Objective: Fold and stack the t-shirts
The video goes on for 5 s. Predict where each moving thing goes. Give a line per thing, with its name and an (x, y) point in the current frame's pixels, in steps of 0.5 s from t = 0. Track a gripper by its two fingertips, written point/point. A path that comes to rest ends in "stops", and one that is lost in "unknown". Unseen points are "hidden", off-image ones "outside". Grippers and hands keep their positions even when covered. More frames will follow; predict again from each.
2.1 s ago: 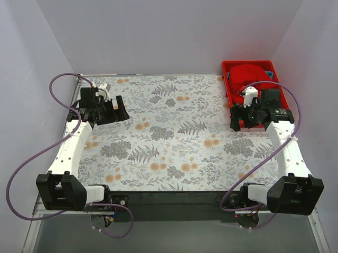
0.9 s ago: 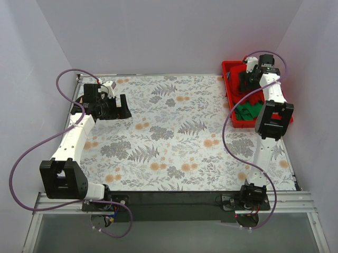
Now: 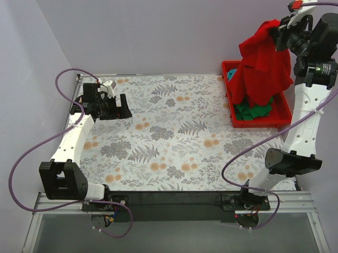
red t-shirt: (261, 67) (228, 66) (191, 91) (174, 131) (174, 131) (174, 130) (187, 119) (183, 120) (164, 128) (157, 126) (157, 126)
robot's left gripper: (116, 116)/(132, 115) (115, 112)/(131, 110) (114, 111)/(130, 109) (128, 119)/(142, 122) (150, 136)/(159, 141) (149, 139)/(149, 140) (136, 114)/(136, 114) (120, 121)/(121, 122) (104, 131)/(105, 131) (99, 125)/(109, 126) (131, 98)/(140, 101)
robot's right gripper: (271, 29)/(271, 29) (247, 6)/(247, 6) (193, 61)/(200, 52) (201, 122)/(210, 115) (205, 146)/(212, 141) (212, 144)/(212, 144) (231, 90)/(231, 90) (212, 52)/(212, 52) (155, 97)/(160, 84) (205, 103)/(214, 95) (209, 116)/(217, 109)

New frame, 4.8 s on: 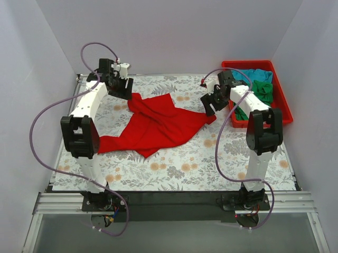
red t-shirt: (157, 126) (157, 126) (144, 126) (144, 126) (144, 127) (144, 130) (144, 142) (146, 151) stops
robot's left gripper: (122, 96)/(132, 99) (131, 105)/(136, 106) (115, 115)/(116, 115) (117, 116)/(117, 116) (116, 116)/(116, 116) (111, 120)/(112, 120) (109, 146)/(110, 146) (112, 123)/(118, 127) (136, 129)/(142, 130) (139, 136)/(139, 136) (152, 141)/(154, 144)
robot's right gripper: (207, 115)/(216, 109) (211, 122)/(219, 117) (212, 120)/(213, 119) (197, 103)/(201, 102) (191, 107)/(193, 106) (211, 101)/(211, 101) (219, 130)/(219, 130) (222, 146)/(222, 146) stops

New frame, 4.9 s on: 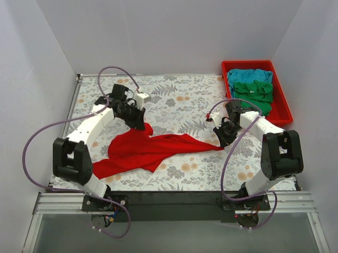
red t-shirt: (147, 150) (147, 152) (147, 152) (147, 152) (147, 152) (146, 149) (145, 134) (149, 96) (154, 75) (159, 77) (161, 123)
robot's left gripper: (145, 129)/(145, 129) (148, 139)/(151, 145) (151, 125)/(157, 131) (154, 140)/(159, 145) (156, 144)/(157, 145) (130, 109)/(131, 109) (108, 94)/(109, 94) (80, 38)/(81, 39) (54, 22)/(55, 22) (7, 35)/(9, 35) outside
robot's right gripper: (222, 147)/(222, 147) (222, 147)/(222, 147) (222, 149)/(222, 149) (223, 150)/(223, 150) (223, 150)/(223, 150) (223, 142)/(223, 142) (219, 128)/(219, 128) (231, 52)/(231, 52) (263, 18)/(263, 18) (301, 27)/(301, 27) (317, 27)/(317, 27)

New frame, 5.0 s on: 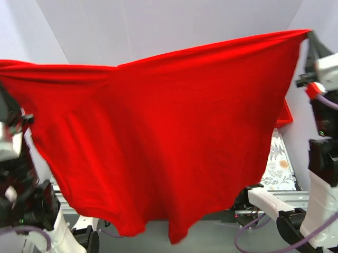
red t-shirt: (161, 126) (171, 156) (161, 157) (157, 148) (156, 146) (156, 145) (156, 150) (156, 153) stops
robot's left gripper: outside (85, 110)/(86, 110) (94, 111)/(95, 111) (98, 97)/(99, 97) (100, 98)/(101, 98) (98, 105)/(99, 105) (98, 114)/(98, 114) (106, 138)/(107, 138) (100, 130)/(107, 131) (92, 128)/(98, 127) (95, 132)/(100, 132)
robot's right gripper: (308, 28)/(308, 28) (215, 84)/(215, 84) (202, 95)/(202, 95) (202, 89)/(202, 89) (201, 88)/(201, 88) (204, 87)/(204, 87) (206, 96)/(206, 96) (207, 104)/(207, 104) (209, 103)/(210, 97) (198, 102)/(199, 100) (199, 104)/(200, 101)

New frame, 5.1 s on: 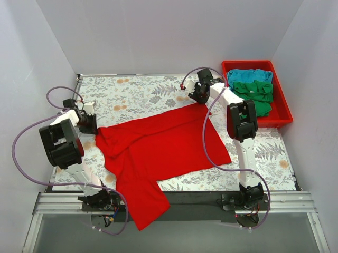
red t-shirt: (157, 153) (156, 150) (154, 144) stops
robot's left gripper: (96, 133)/(98, 133) (92, 129)/(93, 129) (91, 119)/(97, 119) (108, 135)/(114, 135) (106, 140)/(113, 141) (111, 141)/(111, 141) (113, 139)/(114, 139) (116, 140)/(117, 141) (116, 135)/(122, 137) (114, 123)/(121, 124) (117, 124)/(123, 124)
robot's right gripper: (199, 103)/(200, 101) (201, 102)/(202, 100) (197, 102)/(200, 96) (170, 102)/(172, 98) (174, 112)/(176, 108) (174, 111)/(176, 108) (175, 111)/(176, 108) (175, 111)/(176, 108) (182, 109)/(184, 107) (189, 109)/(191, 107) (190, 109)/(192, 107)

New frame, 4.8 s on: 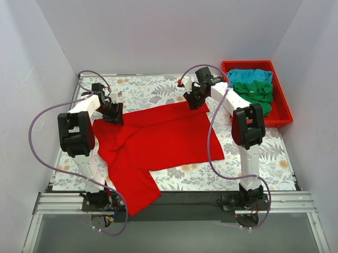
red t-shirt: (154, 144) (154, 144) (154, 144) (154, 144) (154, 144) (154, 144) (154, 143) (155, 135) (155, 135) (154, 132) (153, 127)
robot's left gripper: (117, 124)/(123, 124) (117, 126)/(124, 126) (117, 126)/(123, 127) (122, 126)/(122, 126) (142, 142)/(144, 143) (114, 127)/(119, 127) (106, 136)/(110, 135) (105, 119)/(109, 118) (105, 108)/(109, 107) (104, 107)/(106, 106) (102, 100)/(112, 97)
robot's right gripper: (190, 109)/(192, 107) (190, 109)/(192, 107) (191, 110)/(193, 108) (191, 110)/(193, 108) (191, 110)/(193, 108) (194, 119)/(196, 117) (204, 123)/(205, 121) (207, 118)/(209, 116) (206, 106)/(207, 105) (209, 106)/(210, 104) (204, 105)/(213, 95)

